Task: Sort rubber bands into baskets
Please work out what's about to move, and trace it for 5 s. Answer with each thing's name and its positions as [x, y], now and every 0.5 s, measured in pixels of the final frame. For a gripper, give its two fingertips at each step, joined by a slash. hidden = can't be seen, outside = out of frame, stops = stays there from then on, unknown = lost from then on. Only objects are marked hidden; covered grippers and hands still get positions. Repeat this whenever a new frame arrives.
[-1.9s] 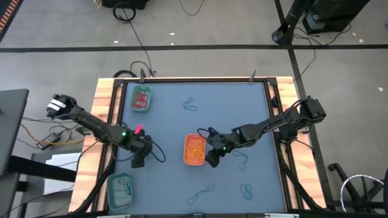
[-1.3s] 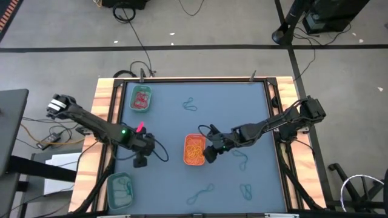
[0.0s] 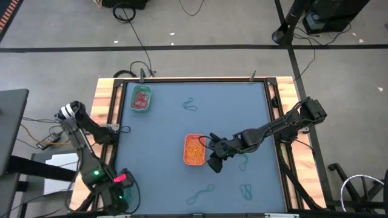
robot's left gripper: [118, 197]/[118, 197] [121, 175]/[124, 183] [145, 157]/[147, 163] [156, 141]/[158, 146] [157, 131]/[159, 137] [177, 115]/[178, 120] [186, 105]/[187, 109] [187, 109]/[188, 110] [189, 103]/[189, 103] [175, 113]/[175, 113] [146, 148]/[146, 148]
robot's right gripper: [207, 162]/[210, 157] [207, 161]/[210, 156] [201, 128]/[205, 124] [192, 107]/[196, 103] [196, 108]/[197, 105] [204, 109]/[205, 106] [216, 107]/[218, 104] [225, 112]/[227, 109] [225, 120]/[227, 118] [227, 139]/[228, 136] [224, 139]/[225, 137]

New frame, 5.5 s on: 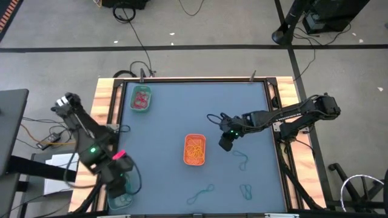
green rubber band: [241, 160] [241, 160] [241, 160] [241, 160] hidden hidden [210, 151] [208, 149] [207, 148] [195, 150] hidden
robot's left gripper: [119, 181]/[119, 181] [116, 194]/[116, 194] [122, 192]/[123, 197] [122, 194]/[123, 198] [134, 185]/[136, 189] [165, 165]/[166, 168] [193, 138]/[194, 144] [203, 137]/[202, 147] [207, 141]/[206, 147] [198, 147]/[198, 147] [162, 165]/[162, 165]
robot's right gripper: [221, 138]/[223, 136] [221, 139]/[223, 137] [228, 143]/[231, 139] [241, 156]/[243, 152] [243, 153]/[243, 153] [224, 158]/[224, 158] [210, 150]/[210, 150] [208, 146]/[208, 146] [208, 146]/[208, 146] [211, 145]/[212, 142] [228, 157]/[231, 152]

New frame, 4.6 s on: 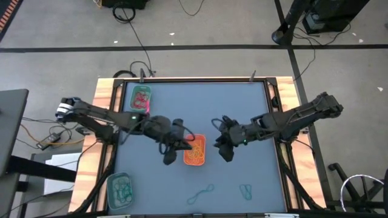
green rubber band: [192, 151] hidden hidden hidden hidden hidden [125, 190] stops
green rubber band: [246, 192] [246, 192] [246, 192] [246, 192] [246, 192] hidden hidden [212, 175] [208, 169] [203, 162] hidden
robot's left gripper: [192, 148]/[192, 148] [153, 172]/[153, 172] [120, 190]/[120, 190] [118, 190]/[119, 191] [120, 187]/[124, 194] [134, 179]/[139, 187] [152, 170]/[156, 178] [183, 156]/[184, 166] [203, 151]/[201, 161] [208, 153]/[207, 159] [196, 156]/[196, 156]
robot's right gripper: [213, 146]/[215, 141] [231, 160]/[235, 155] [239, 169]/[242, 164] [242, 174]/[244, 168] [244, 183]/[246, 178] [246, 192]/[248, 187] [247, 189]/[247, 189] [219, 180]/[219, 180] [206, 164]/[206, 164] [203, 158]/[203, 158] [203, 155]/[203, 153]

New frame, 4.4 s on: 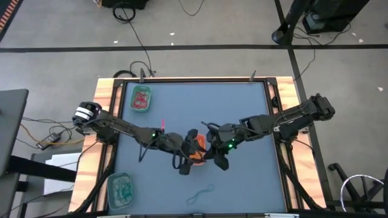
green rubber band: [203, 162] hidden hidden hidden hidden [127, 191] [127, 192] [126, 193] hidden hidden [125, 193]
green rubber band: [201, 194] [201, 194] [201, 194] [201, 194] [201, 194] [201, 194] [201, 194] [201, 194] [199, 193] [196, 179] [191, 168]
robot's left gripper: [208, 152]/[206, 161] [199, 157]/[199, 158] [168, 168]/[168, 168] [125, 186]/[125, 186] [112, 196]/[113, 196] [116, 181]/[116, 181] [119, 188]/[120, 190] [116, 193]/[120, 198] [135, 189]/[138, 193] [165, 171]/[166, 177] [181, 154]/[182, 161]
robot's right gripper: [204, 159]/[204, 159] [202, 155]/[202, 154] [212, 159]/[214, 153] [217, 168]/[219, 162] [214, 170]/[215, 164] [216, 176]/[216, 170] [212, 180]/[211, 173] [211, 191]/[207, 185] [209, 186]/[209, 185] [196, 174]/[196, 174] [192, 165]/[192, 165]

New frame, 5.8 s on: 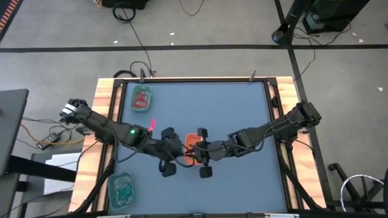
green rubber band: [186, 160] hidden hidden hidden [124, 190] stops
robot's left gripper: [184, 155]/[184, 155] [143, 164]/[143, 164] [123, 184]/[123, 184] [123, 180]/[125, 186] [138, 151]/[140, 160] [140, 129]/[140, 136] [149, 127]/[149, 131] [153, 124]/[154, 126] [149, 124]/[149, 124] [148, 127]/[148, 127] [150, 130]/[150, 130]
robot's right gripper: [186, 155]/[186, 153] [192, 154]/[193, 150] [196, 153]/[197, 151] [202, 158]/[202, 156] [212, 139]/[212, 139] [240, 123]/[240, 123] [237, 122]/[237, 122] [236, 118]/[236, 118] [239, 115]/[239, 115] stops

